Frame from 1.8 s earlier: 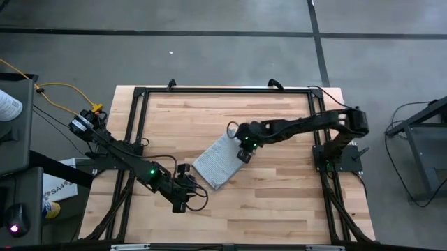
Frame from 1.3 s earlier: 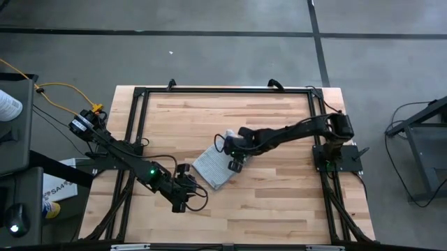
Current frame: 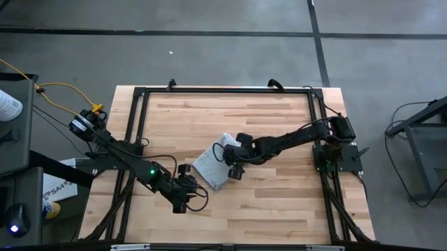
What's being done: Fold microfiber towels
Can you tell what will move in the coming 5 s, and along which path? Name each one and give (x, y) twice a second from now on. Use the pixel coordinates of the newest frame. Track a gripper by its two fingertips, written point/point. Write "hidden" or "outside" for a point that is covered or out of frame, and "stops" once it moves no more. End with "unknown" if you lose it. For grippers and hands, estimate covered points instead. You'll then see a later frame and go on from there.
robot's right gripper: (230, 157)/(230, 157) (228, 161)/(228, 161) (225, 164)/(225, 164) (221, 168)/(221, 168) (218, 169)/(218, 168) (215, 173)/(215, 171) (214, 172)/(215, 169) (212, 174)/(213, 168) (220, 167)/(222, 162) (227, 165)/(228, 162) (228, 168)/(228, 167)

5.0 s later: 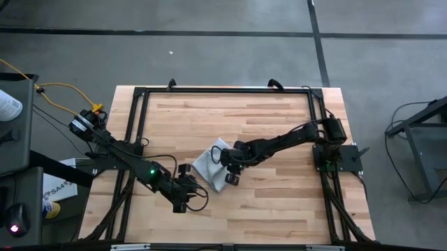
robot's left gripper: (198, 186)/(197, 194) (207, 173)/(206, 180) (221, 169)/(221, 176) (227, 162)/(226, 169) (224, 158)/(224, 166) (221, 160)/(220, 166) (217, 163)/(217, 164) (211, 168)/(211, 168) (199, 164)/(199, 165) (197, 161)/(197, 167) (193, 160)/(194, 169)
robot's right gripper: (228, 168)/(228, 167) (251, 180)/(251, 178) (259, 190)/(259, 189) (261, 194)/(261, 192) (263, 196)/(263, 195) stops

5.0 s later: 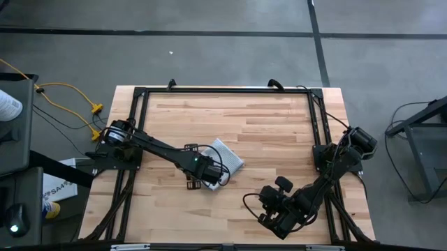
robot's left gripper: (193, 160)/(194, 169) (215, 161)/(215, 171) (208, 158)/(208, 167) (197, 156)/(198, 165) (192, 161)/(193, 170) (198, 156)/(199, 165) (198, 166)/(200, 175) (203, 169)/(204, 174) (196, 166)/(196, 166) stops
robot's right gripper: (260, 198)/(260, 197) (259, 198)/(260, 197) (260, 199)/(260, 198) (260, 199)/(260, 198) (260, 199)/(260, 198) (259, 200)/(259, 199) (258, 200)/(258, 199) (257, 200)/(258, 199) (252, 193)/(253, 192) (240, 181)/(241, 180) (236, 171)/(237, 170)

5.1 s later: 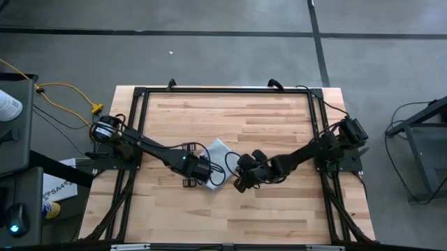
robot's left gripper: (194, 163)/(194, 163) (200, 165)/(200, 165) (195, 167)/(195, 167) (195, 166)/(195, 166) (198, 174)/(198, 174) (207, 179)/(207, 179) (210, 180)/(210, 180) (212, 177)/(212, 177) (207, 160)/(207, 160) (203, 146)/(203, 146) (201, 136)/(201, 136)
robot's right gripper: (236, 169)/(237, 169) (230, 168)/(230, 167) (230, 167)/(230, 166) (233, 168)/(234, 167) (238, 162)/(239, 162) (238, 155)/(238, 154) (236, 151)/(237, 150) (235, 155)/(235, 154) (240, 153)/(240, 152) (241, 148)/(242, 147) (242, 137)/(242, 136)

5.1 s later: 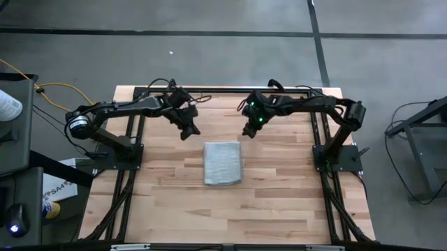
robot's left gripper: (200, 134)/(200, 134) (192, 141)/(192, 141) (198, 141)/(198, 141) (199, 137)/(200, 139) (199, 142)/(200, 146) (201, 144)/(202, 147) (202, 143)/(203, 147) (203, 142)/(204, 145) (203, 141)/(204, 144) (208, 144)/(210, 149) (204, 148)/(206, 152)
robot's right gripper: (242, 135)/(242, 135) (241, 133)/(241, 132) (244, 132)/(244, 132) (242, 134)/(245, 131) (240, 141)/(243, 138) (238, 142)/(241, 138) (236, 147)/(238, 144) stops

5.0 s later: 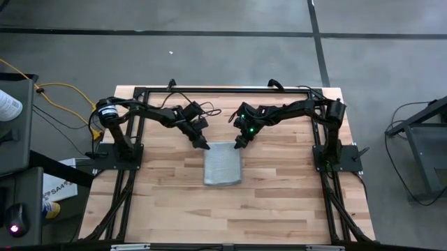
light blue microfiber towel: (223, 163) (223, 164) (223, 165) (223, 165) (223, 164) (223, 164) (223, 165) (222, 167) (221, 173) (221, 180) (220, 184)
robot's left gripper: (204, 148)/(206, 152) (204, 148)/(205, 152) (204, 148)/(205, 150) (204, 148)/(205, 150) (204, 148)/(205, 149) (205, 147)/(205, 147) (206, 149)/(206, 149) (204, 149)/(204, 150) (204, 155)/(204, 155) (204, 166)/(204, 166) (202, 177)/(202, 177)
robot's right gripper: (235, 149)/(237, 146) (235, 149)/(237, 146) (236, 148)/(237, 146) (236, 147)/(237, 145) (237, 147)/(238, 146) (237, 147)/(237, 147) (238, 146)/(238, 146) (239, 149)/(239, 148) (239, 154)/(239, 154) (240, 167)/(240, 167) (238, 179)/(238, 178)

